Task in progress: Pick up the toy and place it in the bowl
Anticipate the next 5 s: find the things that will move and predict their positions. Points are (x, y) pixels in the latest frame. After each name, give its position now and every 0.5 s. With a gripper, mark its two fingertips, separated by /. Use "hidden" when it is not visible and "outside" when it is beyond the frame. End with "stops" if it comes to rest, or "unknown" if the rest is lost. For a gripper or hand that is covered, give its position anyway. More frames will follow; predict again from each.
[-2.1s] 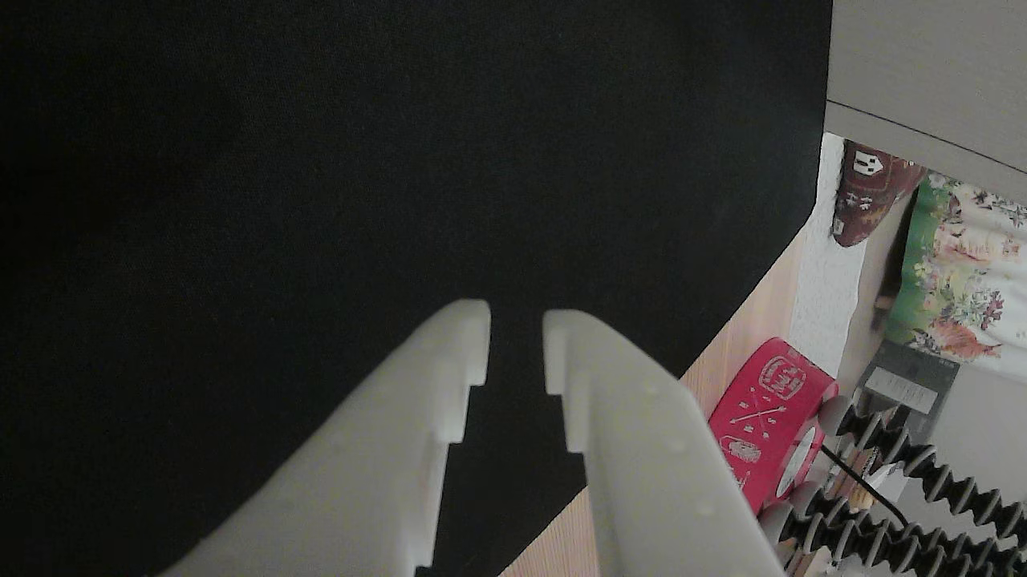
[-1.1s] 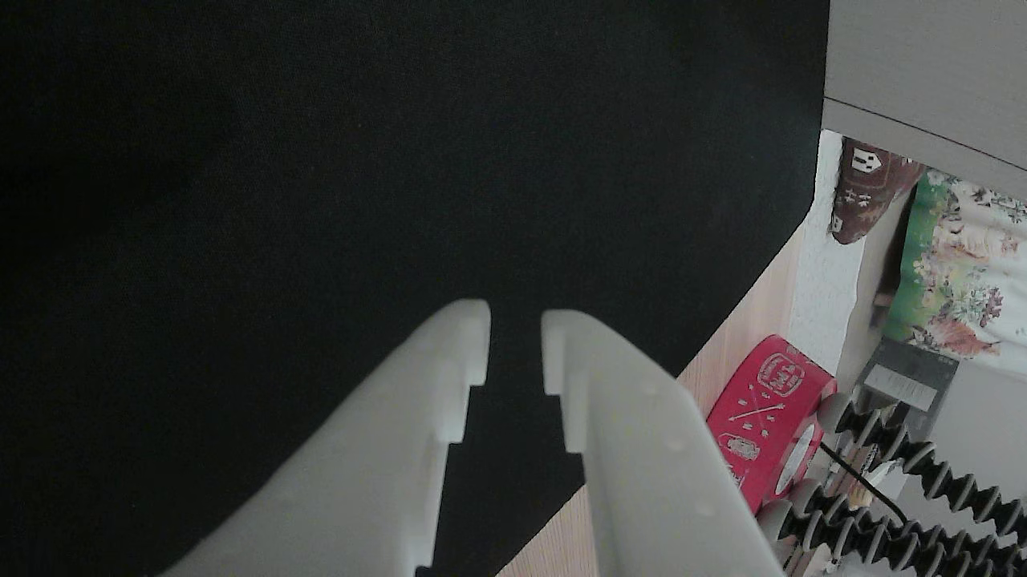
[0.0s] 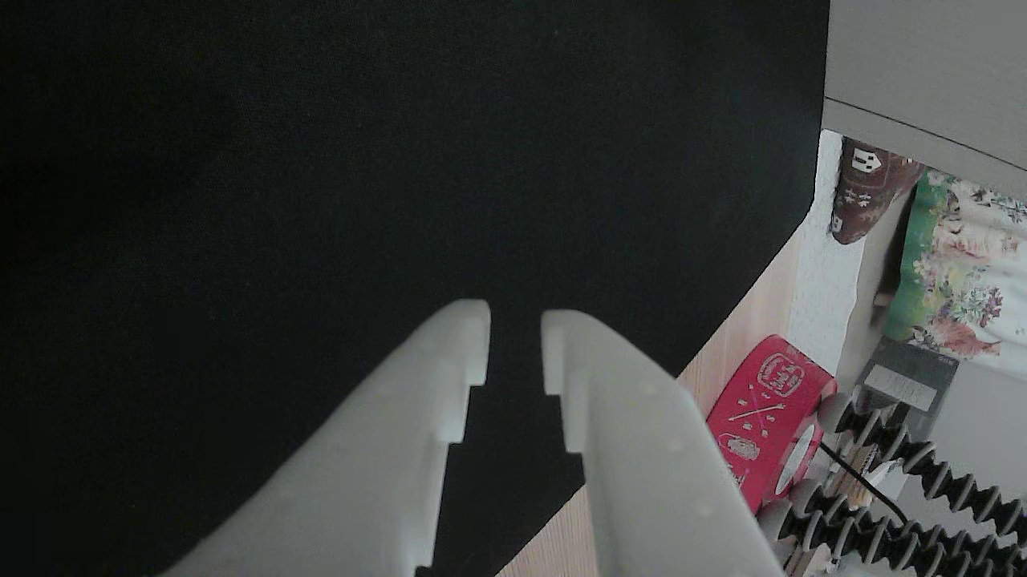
red toy meat cube: hidden hidden hidden hidden hidden (420, 67) (509, 101) (491, 186) (496, 188) (493, 203) (490, 219)

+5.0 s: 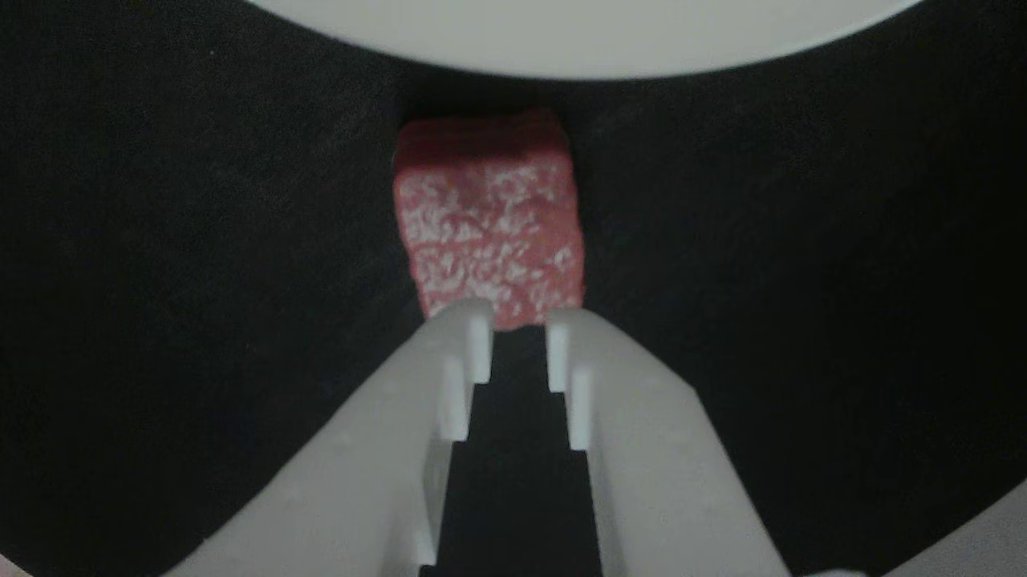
red toy meat cube: (489, 220) (566, 223) (646, 233) (655, 252) (665, 283) (701, 336) (691, 356) (617, 340) (602, 330) stops
white robot gripper: (480, 301)/(557, 311) (480, 301)/(807, 319) (480, 301)/(930, 340) (480, 301)/(947, 343) (480, 301)/(947, 343) (480, 301)/(947, 343) (480, 301)/(939, 341) (478, 301)/(824, 320) (475, 300)/(720, 314) stops

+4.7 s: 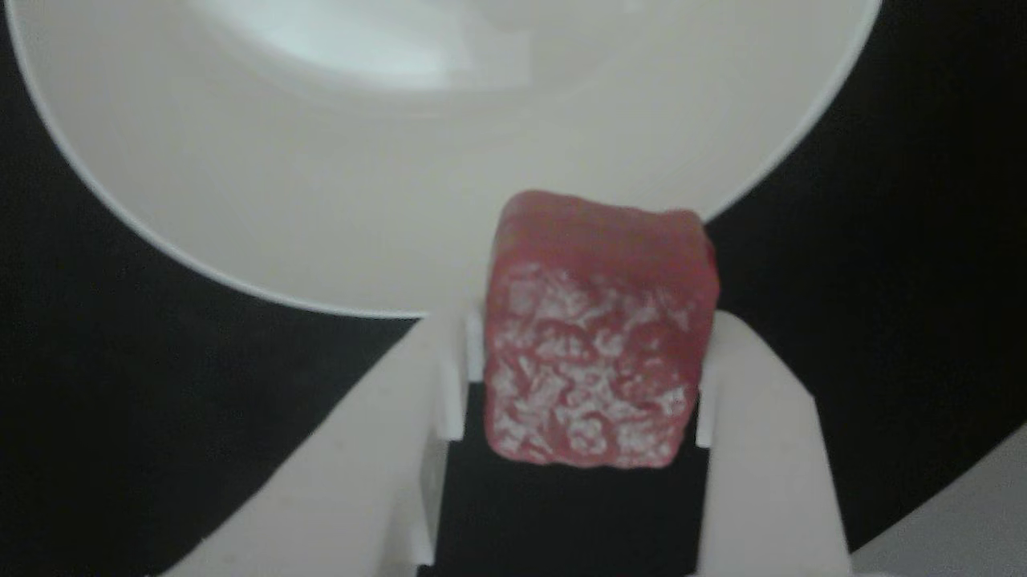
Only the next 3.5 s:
white robot gripper: (473, 300)/(716, 314) (473, 300)/(716, 314) (475, 300)/(664, 313) (477, 300)/(613, 311) (478, 300)/(562, 309) stops

